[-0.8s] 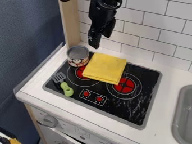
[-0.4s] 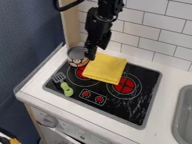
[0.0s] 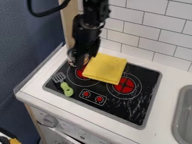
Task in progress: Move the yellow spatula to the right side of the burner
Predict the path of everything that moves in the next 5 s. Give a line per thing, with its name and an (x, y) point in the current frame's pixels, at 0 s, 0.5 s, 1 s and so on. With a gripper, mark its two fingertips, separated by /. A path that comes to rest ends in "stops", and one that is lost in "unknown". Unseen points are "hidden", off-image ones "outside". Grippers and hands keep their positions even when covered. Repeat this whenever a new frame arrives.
green-handled grey spatula: (63, 84) (63, 84) (63, 83) (62, 82) (72, 76) (85, 69) (111, 60) (130, 68) (141, 75) (138, 77) (136, 78)
black robot gripper: (80, 68)/(94, 57) (77, 77)/(89, 66) (73, 86)/(85, 75) (70, 94)/(81, 84) (79, 90)/(90, 82) (91, 83)/(103, 77) (116, 76)/(128, 72) (135, 84)/(147, 81) (146, 91)/(156, 89) (142, 93)/(153, 91) (135, 87)/(152, 89)

